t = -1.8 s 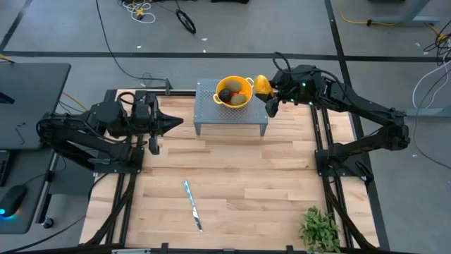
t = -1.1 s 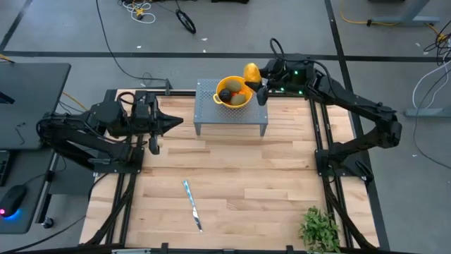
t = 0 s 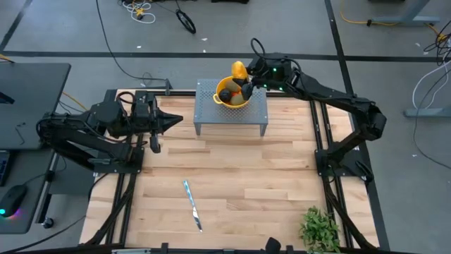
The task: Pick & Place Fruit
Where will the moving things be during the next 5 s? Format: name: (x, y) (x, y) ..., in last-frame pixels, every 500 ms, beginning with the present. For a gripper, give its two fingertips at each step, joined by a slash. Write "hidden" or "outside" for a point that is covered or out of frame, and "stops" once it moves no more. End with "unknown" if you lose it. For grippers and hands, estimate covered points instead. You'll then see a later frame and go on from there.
yellow mango: (240, 72) (239, 75) (238, 78) (237, 82) (237, 85) stops
robot's right gripper: (233, 79)/(240, 70) (233, 86)/(239, 77) (232, 87)/(238, 78) (233, 88)/(239, 79) (234, 91)/(241, 80) (236, 88)/(243, 77) (241, 86)/(248, 74) (242, 91)/(247, 80) (241, 102)/(244, 94) (240, 111)/(241, 106) (250, 116)/(251, 113)

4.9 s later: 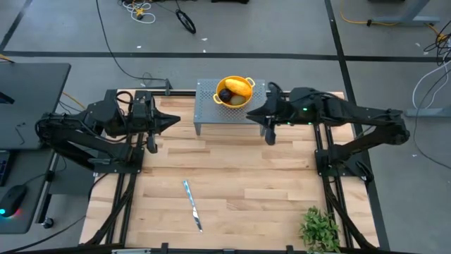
robot's left gripper: (180, 118)/(180, 118) (180, 119)/(180, 119) (182, 125)/(182, 125) (198, 143)/(198, 143) (196, 155)/(196, 155) (199, 174)/(199, 174) (200, 176)/(200, 176) (201, 187)/(200, 188) (200, 194)/(200, 194) (200, 193)/(199, 194) (201, 184)/(195, 194)
robot's right gripper: (246, 117)/(247, 114) (265, 111)/(265, 110) (269, 110)/(269, 110) (270, 108)/(270, 108) stops

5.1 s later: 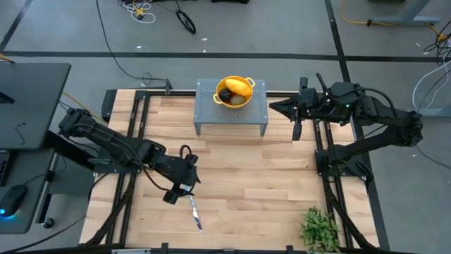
robot's left gripper: (200, 183)/(194, 195) (196, 178)/(188, 193) (189, 177)/(178, 189) (192, 177)/(180, 186) (193, 177)/(180, 185) (191, 181)/(179, 189) stops

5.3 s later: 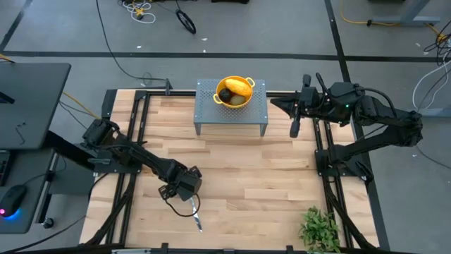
knife with blue handle: (193, 206) (194, 205) (195, 206) (195, 207) (196, 206) (197, 205) (197, 204) (196, 200) (198, 194) (200, 188) (200, 184)
robot's left gripper: (191, 184)/(179, 191) (189, 185)/(181, 190) (187, 187)/(183, 189) (186, 187)/(184, 188) (188, 187)/(186, 188) (187, 186)/(185, 188) (184, 184)/(182, 186) (183, 181)/(181, 183) (182, 173)/(181, 176) (182, 171)/(181, 174) (179, 168)/(178, 171)
robot's right gripper: (271, 101)/(271, 101) (271, 100)/(271, 100) (271, 100)/(271, 100) (271, 100)/(271, 100) (271, 100)/(271, 100) (271, 100)/(271, 100) (271, 98)/(271, 98) (271, 100)/(271, 100) (283, 104)/(283, 104) (294, 109)/(294, 109) (308, 109)/(308, 109)

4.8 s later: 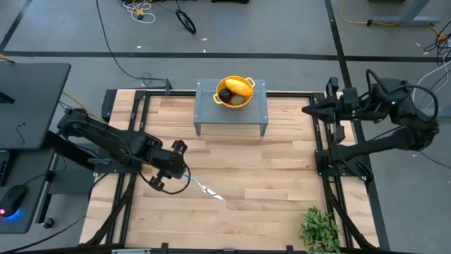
knife with blue handle: (201, 185) (199, 182) (197, 164) (198, 149) (197, 133) (195, 118) (192, 104) (191, 93) (189, 87) (186, 83) (192, 83)
robot's left gripper: (181, 170)/(180, 173) (179, 167)/(177, 170) (180, 155)/(179, 158) (179, 143)/(178, 145) (178, 130)/(178, 132) (176, 122)/(176, 124) (173, 114)/(174, 117) (174, 108)/(175, 110) (176, 107)/(177, 108) (176, 107)/(178, 108) (185, 105)/(187, 106)
robot's right gripper: (302, 110)/(302, 110) (311, 107)/(311, 107) stops

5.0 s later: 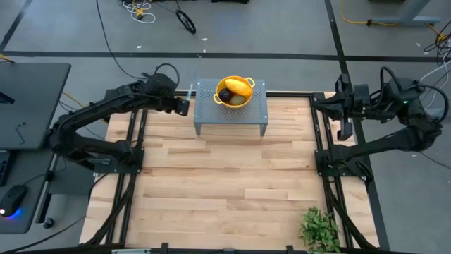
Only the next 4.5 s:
knife with blue handle: (192, 83) (201, 87) (201, 90) (206, 92) (207, 94) (207, 95) (209, 97) stops
robot's left gripper: (185, 105)/(187, 106) (194, 106)/(197, 107) (197, 111)/(199, 111) (201, 111)/(203, 110) (208, 114)/(210, 114) (205, 114)/(207, 114) (204, 114)/(207, 113) (204, 113)/(207, 112) (203, 113)/(209, 112) (198, 105)/(203, 105)

